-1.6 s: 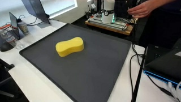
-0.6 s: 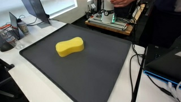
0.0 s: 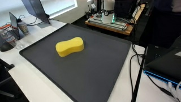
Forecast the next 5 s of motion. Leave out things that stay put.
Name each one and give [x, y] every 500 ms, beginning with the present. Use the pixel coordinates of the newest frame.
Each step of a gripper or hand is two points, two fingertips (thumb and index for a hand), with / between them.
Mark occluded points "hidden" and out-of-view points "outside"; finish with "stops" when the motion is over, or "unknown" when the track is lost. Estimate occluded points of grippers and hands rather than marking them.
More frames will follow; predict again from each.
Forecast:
thin wooden stick: hidden hidden hidden hidden hidden hidden [92, 20] [91, 22] [90, 30] [84, 40] [74, 43]
human hand on the right: outside outside outside outside [160, 6]/[157, 9] [171, 9]/[167, 11] [173, 7]/[170, 9] [166, 7]/[164, 10] [163, 8]/[160, 10] [163, 11]/[158, 15] [162, 15]/[154, 20]
gripper: outside outside outside outside outside outside [92, 14]/[94, 15] [91, 12]/[93, 13] [91, 24]/[93, 25] [86, 39]/[87, 41] [71, 38]/[72, 40]

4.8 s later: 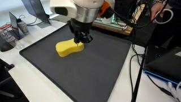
thin wooden stick: [77, 44] [70, 42] [62, 40] [56, 39] [53, 40] [51, 40] [48, 38] [45, 37] [44, 36] [48, 35] [50, 34]
human hand on the right: [162, 16]/[153, 22] [162, 13]/[156, 18] [163, 10]/[158, 14] [163, 8]/[160, 10] [164, 8]/[161, 10] [165, 8]/[163, 10] [166, 7]/[163, 9] [166, 6]/[164, 8] outside outside outside
gripper: [77, 40]/[78, 41] [60, 36]/[62, 37] [53, 33]/[54, 34] [52, 33]/[53, 35] [50, 37]/[51, 38] [46, 36]/[47, 37] [42, 33]/[43, 34] [42, 33]/[42, 33] [39, 33]/[39, 34] [45, 34]/[45, 34] [47, 31]/[47, 31]

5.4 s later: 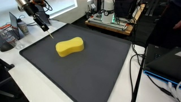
thin wooden stick: [50, 35] [55, 32] [64, 30] [68, 30] [72, 31] [75, 29] [78, 28] [79, 29] [79, 31] [77, 35] [76, 37]
human hand on the right: outside outside outside outside outside outside [167, 3]/[165, 6] [171, 4]/[169, 6] [174, 4]/[171, 6] outside outside
gripper: [47, 31]/[47, 31] [53, 28]/[53, 28] [63, 25]/[63, 25] [65, 26]/[65, 26] [70, 28]/[70, 28] [74, 25]/[74, 25] [79, 24]/[79, 24] [78, 23]/[78, 23] [80, 26]/[81, 26] [78, 31]/[78, 31] [77, 34]/[77, 34]

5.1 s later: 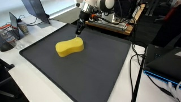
yellow sponge: [70, 47] [70, 49] [69, 50] [68, 51] [68, 51] stops
thin wooden stick: [76, 38] [77, 39] [76, 41] [76, 42] [75, 43] [75, 43] [75, 42] [74, 33] [73, 25] [73, 26] [74, 34]
human hand on the right: outside outside outside outside outside [175, 5]/[172, 7] [174, 5]/[171, 8] [172, 6]/[169, 8] [170, 6]/[167, 9] [167, 8]/[164, 10] [165, 9]/[162, 11]
gripper: [77, 34]/[78, 35] [78, 36]/[79, 36] [77, 37]/[78, 38] [77, 39]/[77, 39] [76, 40]/[77, 40] [75, 40]/[76, 41] [76, 39]/[76, 40] [78, 29]/[79, 30] [77, 16]/[78, 17] [74, 20]/[74, 21] [74, 29]/[75, 31]

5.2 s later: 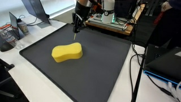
thin wooden stick: [75, 36] [76, 38] [74, 39] [77, 42] [83, 46] [80, 41] [72, 36] [66, 34] [59, 31] [54, 31] [52, 33]
human hand on the right: [165, 9]/[162, 11] [165, 9]/[162, 11] [167, 8]/[164, 10] [169, 7]/[166, 10] [170, 7]/[167, 10] [167, 7]/[164, 10] [162, 8]/[159, 10] [161, 8]/[158, 10] [159, 7]/[156, 10] stops
gripper: [75, 31]/[76, 32] [77, 32]/[77, 33] [75, 33]/[75, 34] [80, 38]/[81, 39] [85, 41]/[86, 43] [81, 35]/[82, 37] [72, 30]/[73, 31] [62, 26]/[62, 27] [57, 25]/[57, 26] [51, 25]/[50, 25] [49, 27]/[49, 27]

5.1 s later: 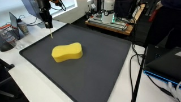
thin wooden stick: [51, 33] [51, 38] [52, 42] [54, 42] [55, 39] [57, 37] [58, 36] [61, 41] [62, 45] [63, 47] [63, 48]
human hand on the right: [159, 7]/[156, 9] [159, 7]/[157, 9] [160, 7]/[157, 9] [160, 7]/[158, 9] [161, 7]/[158, 9] [162, 7]/[159, 9] [163, 7]/[160, 9] [164, 7]/[161, 10] [164, 7]/[161, 10] [166, 8]/[162, 9] [168, 8]/[162, 9]
gripper: [51, 29]/[50, 29] [51, 35]/[50, 35] [52, 38]/[51, 38] [54, 39]/[53, 40] [55, 34]/[54, 34] [57, 29]/[56, 29] [58, 30]/[57, 31] [61, 36]/[61, 37] [62, 41]/[61, 41] [63, 43]/[62, 44] [63, 44]/[63, 45]

